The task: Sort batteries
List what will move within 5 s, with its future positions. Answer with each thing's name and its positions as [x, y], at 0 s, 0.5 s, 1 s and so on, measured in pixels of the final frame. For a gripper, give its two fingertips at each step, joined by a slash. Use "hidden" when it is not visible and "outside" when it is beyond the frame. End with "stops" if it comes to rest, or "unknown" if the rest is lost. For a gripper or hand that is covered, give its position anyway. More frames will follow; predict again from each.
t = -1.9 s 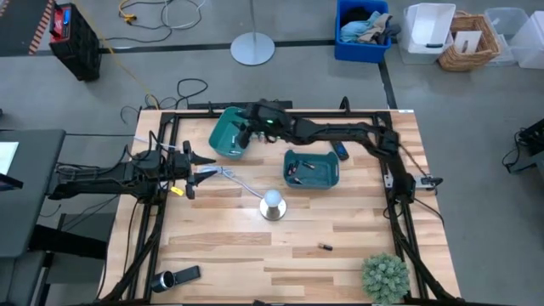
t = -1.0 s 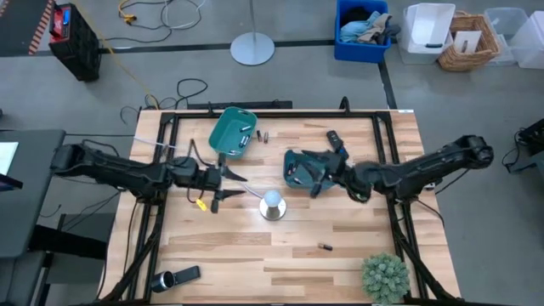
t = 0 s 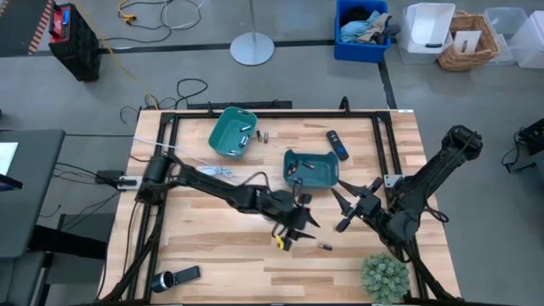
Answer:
black and copper battery: [325, 247] [325, 247] [325, 247] [325, 247] [325, 247] [325, 247] [326, 241] [329, 230] [328, 203] [322, 176] [316, 168]
robot's left gripper: [319, 229]/[315, 239] [328, 249]/[323, 258] [327, 245]/[323, 254] [325, 241]/[322, 249] [324, 242]/[322, 248] [323, 244]/[322, 247] [326, 240]/[325, 242] [329, 230]/[328, 233] [332, 203]/[331, 206] [322, 171]/[322, 174] [316, 164]/[315, 167]
robot's right gripper: [332, 188]/[339, 181] [331, 185]/[338, 177] [331, 185]/[338, 177] [331, 182]/[338, 175] [331, 182]/[338, 175] [331, 182]/[338, 175] [331, 183]/[338, 176] [332, 175]/[340, 167] [332, 166]/[340, 158] [329, 159]/[337, 151] [329, 154]/[337, 146]

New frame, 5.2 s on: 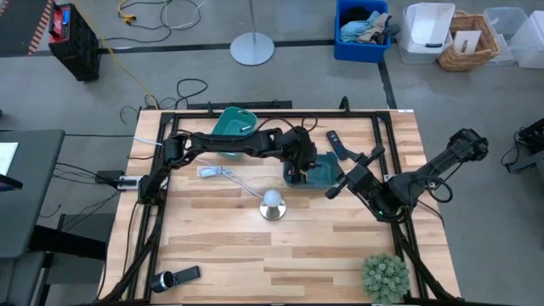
black and copper battery: [314, 167] [310, 170] [307, 174] stops
robot's left gripper: [315, 164]/[314, 167] [311, 156]/[310, 163] [273, 131]/[274, 136] [232, 138]/[233, 143] [223, 145]/[225, 150] [222, 145]/[224, 150] [222, 145]/[224, 151] [223, 146]/[224, 151] stops
robot's right gripper: [328, 152]/[337, 144] [328, 146]/[337, 139] [318, 130]/[327, 123] [279, 111]/[285, 104] [259, 115]/[265, 109] [261, 133]/[268, 127] [264, 133]/[272, 128] [254, 134]/[262, 129] [265, 128]/[270, 124] [278, 132]/[279, 132] [275, 139]/[274, 134]

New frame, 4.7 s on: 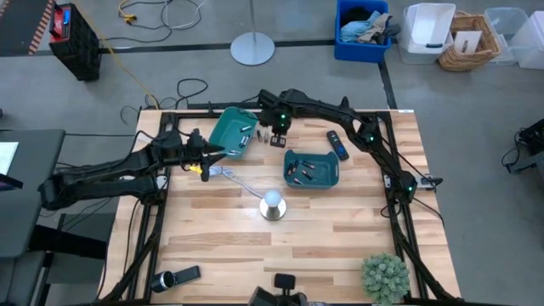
robot's left gripper: [225, 149]/[227, 154] [227, 150]/[229, 155] [231, 152]/[232, 157] [230, 153]/[232, 158] [242, 149]/[243, 154] [265, 134]/[265, 141] [267, 130]/[265, 143] [266, 128]/[264, 141] [267, 130]/[265, 142] stops
robot's right gripper: [277, 134]/[277, 134] [278, 141]/[278, 132] [265, 143]/[268, 130] [258, 126]/[264, 115] [266, 104]/[266, 103] [290, 76]/[290, 76] [314, 75]/[314, 75] [310, 84]/[310, 84] stops

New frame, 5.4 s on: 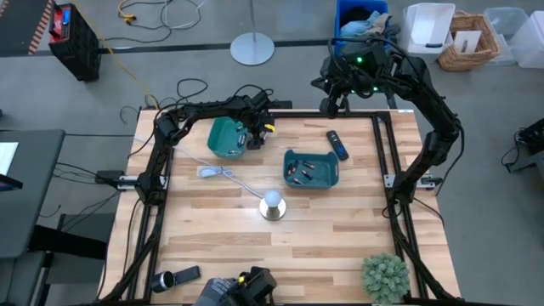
robot's left gripper: [265, 132]/[263, 144] [267, 133]/[264, 144] [267, 134]/[265, 144] [267, 135]/[265, 145] [267, 136]/[265, 146] [268, 133]/[266, 143] [265, 126]/[263, 136] [245, 121]/[244, 131] [237, 117]/[238, 129] [247, 120]/[247, 134] [262, 124]/[263, 139]

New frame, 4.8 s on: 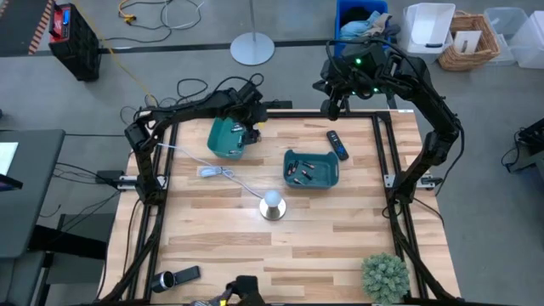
robot's left gripper: [259, 119]/[260, 134] [265, 129]/[265, 143] [262, 127]/[263, 141] [261, 128]/[262, 141] [259, 130]/[260, 143] [260, 134]/[261, 146] [261, 135]/[262, 147] stops

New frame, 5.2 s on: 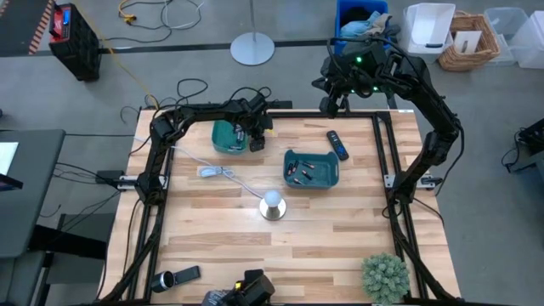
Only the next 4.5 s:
black and copper battery: [306, 175] [306, 175] [306, 175] [306, 175] [306, 175] [314, 170] stops
black and copper battery: hidden hidden hidden [299, 153] [303, 159] [301, 166] [300, 167] [296, 167] stops
robot's left gripper: [265, 135]/[265, 144] [270, 131]/[270, 141] [280, 128]/[279, 138] [298, 141]/[294, 153] [311, 158]/[306, 171] [309, 151]/[305, 166] [271, 129]/[271, 139] [231, 140]/[231, 143] [224, 149]/[224, 149] [219, 154]/[219, 154]
robot's right gripper: [312, 85]/[312, 84] [314, 82]/[314, 81] [314, 82]/[314, 81] [314, 81]/[314, 81] [313, 81]/[313, 81] [311, 80]/[311, 80] [280, 92]/[280, 92] [252, 140]/[252, 140] [294, 152]/[294, 152] [322, 164]/[322, 164]

